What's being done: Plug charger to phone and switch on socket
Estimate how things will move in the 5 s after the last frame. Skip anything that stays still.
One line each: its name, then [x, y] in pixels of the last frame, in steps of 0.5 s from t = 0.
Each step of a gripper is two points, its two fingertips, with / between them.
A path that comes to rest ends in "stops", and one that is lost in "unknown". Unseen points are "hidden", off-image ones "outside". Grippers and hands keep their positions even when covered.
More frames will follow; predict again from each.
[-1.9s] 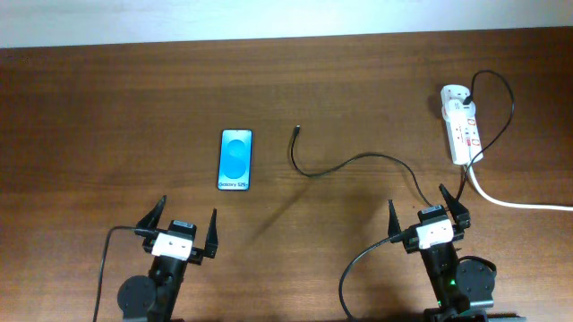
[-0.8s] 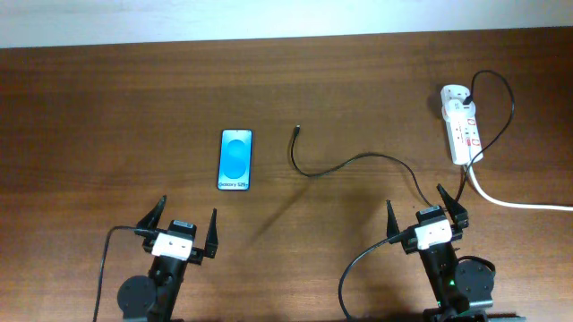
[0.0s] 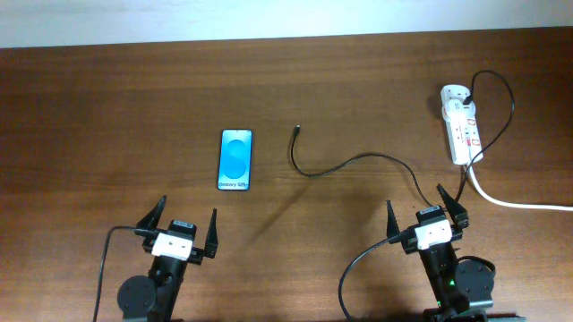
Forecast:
blue-screen smartphone: [235, 159] [235, 159] [235, 159] [235, 159] [235, 159] [235, 159] [235, 159] [235, 159] [235, 159] [243, 150] [251, 141]
robot's left gripper: [164, 199]/[212, 210] [164, 199]/[212, 210] [158, 190]/[207, 200] [174, 91]/[218, 111] [193, 88]/[229, 98] [195, 123]/[237, 121] [210, 136]/[249, 135] [216, 153]/[255, 152] [216, 162]/[254, 163] [220, 163]/[249, 163] [234, 142]/[263, 137]

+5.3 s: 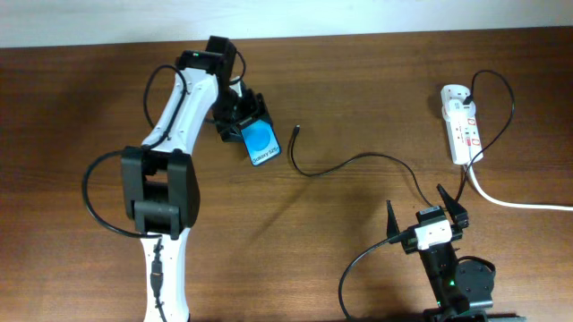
blue-screen smartphone: [256, 135] [273, 120] [289, 114] [268, 111] [278, 108] [295, 105] [322, 112] [323, 112] [356, 97] [390, 83] [374, 55]
robot's left gripper: [245, 139]/[270, 125] [274, 135]/[285, 104] [285, 128]/[293, 95] [263, 133]/[275, 104] [262, 113]/[271, 82] [291, 119]/[302, 88] [318, 128]/[332, 97] [319, 128]/[333, 97] [318, 132]/[336, 91] [322, 83]/[339, 52] [339, 39]/[347, 11]
robot's right gripper: [390, 202]/[437, 186] [390, 202]/[437, 186] [391, 199]/[439, 185] [391, 178]/[437, 167] [364, 116]/[398, 110] [305, 113]/[330, 120] [314, 112]/[332, 115] [323, 116]/[328, 117] [325, 114]/[325, 114] [403, 83]/[403, 83] [362, 55]/[362, 56]

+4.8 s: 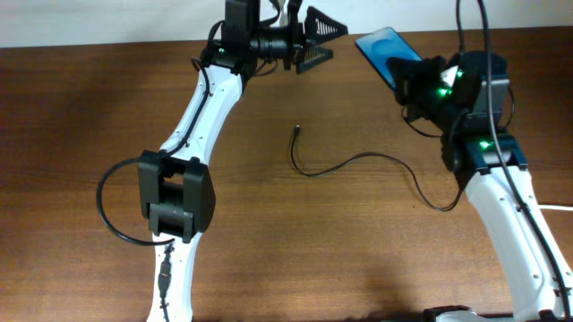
blue-screen smartphone: [392, 61] [356, 48] [352, 43] [350, 40] [351, 47] [326, 48] [268, 31] [237, 26] stops
robot's left gripper: [331, 51]/[345, 28] [345, 39]/[349, 15] [345, 34]/[347, 23] [346, 28]/[346, 28] [346, 35]/[347, 35] [329, 38]/[329, 38] [268, 23]/[268, 22] [224, 17]/[224, 17] [227, 20]/[227, 19] stops
robot's right gripper: [388, 62]/[388, 63] [348, 51]/[348, 52] [344, 48]/[344, 49] [343, 46]/[343, 47] [348, 53]/[349, 62] [384, 48]/[389, 65] [374, 99]/[388, 109] [309, 97]/[341, 106] [292, 121]/[304, 126] [291, 125]/[300, 130] [287, 134]/[291, 136]

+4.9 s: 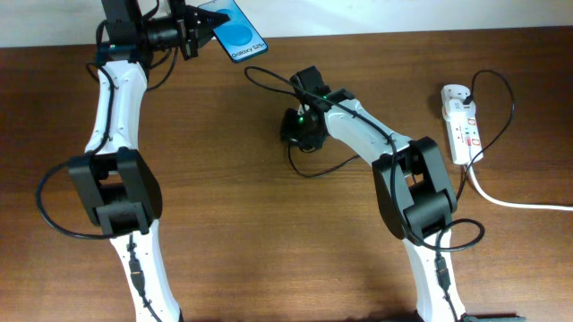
blue-screen smartphone: [233, 29] [249, 35] [265, 41] [275, 43] [276, 41] [276, 41] [276, 40] [278, 41] [282, 43] stops
black charging cable: [410, 169] [405, 168] [400, 167] [392, 165] [389, 164] [385, 164] stops
robot's left gripper: [227, 20]/[227, 20] [227, 21]/[227, 21] [253, 24]/[253, 24] [274, 29]/[274, 29] [274, 27]/[274, 27] [274, 27]/[274, 27] [274, 27]/[274, 26] [274, 26]/[274, 26] [283, 30]/[283, 30] stops
robot's right gripper: [283, 133]/[292, 136] [296, 133]/[297, 133] [313, 117]/[313, 117] [290, 113]/[290, 113] [288, 107]/[288, 107] [295, 112]/[295, 112] stops

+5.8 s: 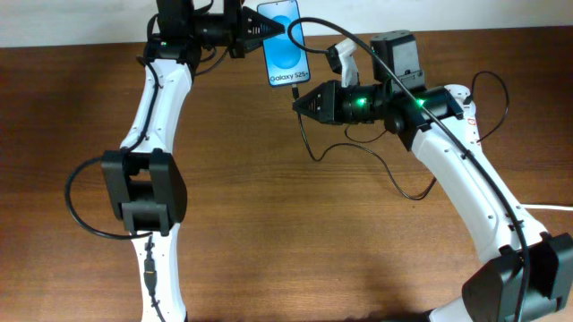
blue-screen smartphone: [284, 43] [287, 44] [290, 43] [291, 44] [291, 43] [291, 42] [292, 38] [301, 50] [295, 83] [291, 118] [283, 136]
black charging cable: [384, 163] [384, 163] [384, 163] [384, 163] [384, 162] [384, 162] [384, 161] [384, 165] [389, 172] [396, 172] [403, 173]
robot's left gripper: [283, 29]/[283, 29] [286, 29]/[286, 29] [289, 29]/[289, 29] [291, 30]/[291, 29] [289, 28]/[289, 28] [291, 29]/[291, 29] [291, 26]/[291, 25] [308, 39]/[308, 39] [289, 70]/[289, 70] [289, 109]/[289, 109] [280, 130]/[280, 130]
robot's right gripper: [296, 105]/[296, 105] [296, 105]/[296, 105] [296, 107]/[296, 107] [300, 106]/[300, 106] [300, 102]/[301, 102] [300, 101]/[300, 101] [303, 94]/[304, 94] [304, 86]/[317, 89] [340, 88]/[360, 101] [352, 110]/[381, 124] [356, 112]/[387, 126]

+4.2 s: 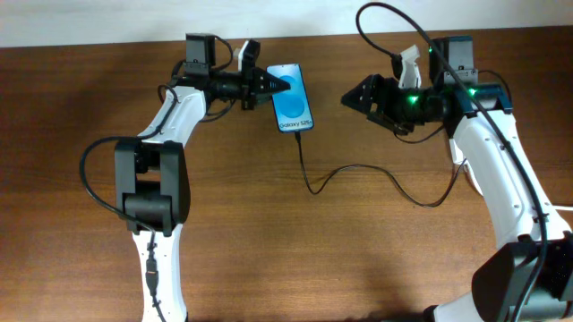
blue-screen smartphone: [290, 98] [290, 127] [281, 140] [278, 142] stops
black charging cable: [392, 175] [399, 171] [404, 174] stops
robot's left gripper: [289, 86]/[289, 86] [290, 124]/[290, 124] [280, 132]/[281, 132] [263, 139]/[278, 134] [237, 132]/[260, 126] [164, 69]/[200, 52] stops
robot's right gripper: [345, 99]/[369, 112] [354, 111]/[385, 125] [356, 113]/[387, 127] [356, 115]/[388, 129] [359, 118]/[392, 131] [368, 120]/[400, 134] [379, 126]/[409, 138] [456, 146]/[493, 169] outside [569, 111]/outside [507, 105]/[536, 131]

